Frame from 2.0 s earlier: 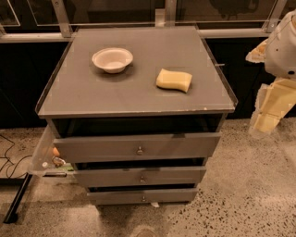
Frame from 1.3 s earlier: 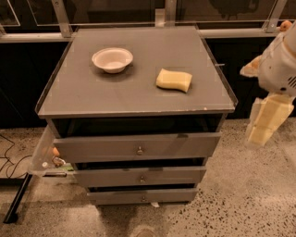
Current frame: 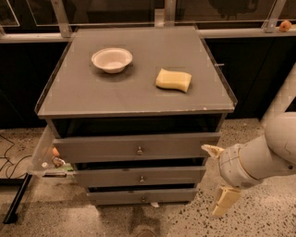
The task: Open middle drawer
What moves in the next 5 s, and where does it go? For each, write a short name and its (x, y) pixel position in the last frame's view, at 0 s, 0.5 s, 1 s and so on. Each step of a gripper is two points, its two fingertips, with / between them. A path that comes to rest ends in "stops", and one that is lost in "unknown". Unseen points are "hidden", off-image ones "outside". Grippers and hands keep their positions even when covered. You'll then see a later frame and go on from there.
robot gripper: (202, 147)/(214, 215) (200, 156)/(208, 219) (197, 164)/(203, 224) (197, 166)/(197, 220) (194, 160)/(191, 210) (192, 160)/(189, 209) (186, 158)/(183, 207) (184, 159)/(182, 206) (183, 159)/(181, 206) (182, 159)/(180, 205) (181, 159)/(177, 202)

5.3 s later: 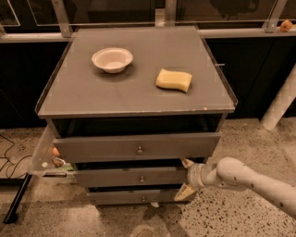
robot gripper: (180, 158)/(175, 200) (180, 159)/(175, 200) (181, 158)/(175, 198) (181, 158)/(175, 194) (178, 160)/(173, 183) (176, 165)/(173, 180) (175, 167)/(173, 180) (175, 168)/(173, 180) (175, 168)/(173, 181) (177, 162)/(175, 191) (179, 164)/(177, 193)

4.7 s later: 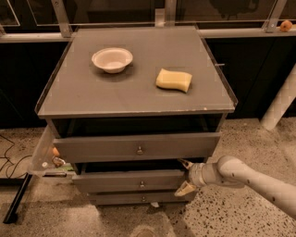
gray wooden drawer with knob: (140, 177) (140, 179) (139, 180) (139, 182) (139, 184) (139, 184) (139, 184) (139, 186) (139, 186) (139, 188) (139, 192)
robot gripper: (178, 160)/(175, 195) (180, 166)/(178, 193) (182, 172)/(180, 190) (184, 177)/(183, 190) (185, 180)/(184, 193) (184, 180)/(182, 193) (183, 181)/(181, 194) (183, 181)/(182, 205) (184, 179)/(183, 204) (185, 187)/(184, 203) (186, 195)/(185, 210)

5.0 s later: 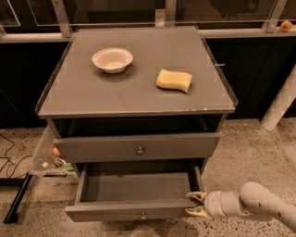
robot gripper: (186, 195)/(185, 210) (187, 197)/(186, 212) (187, 199)/(186, 214) (188, 200)/(188, 218) (189, 199)/(190, 226) (189, 198)/(193, 234) (187, 201)/(185, 228) (187, 201)/(185, 218) (186, 201)/(185, 216) stops

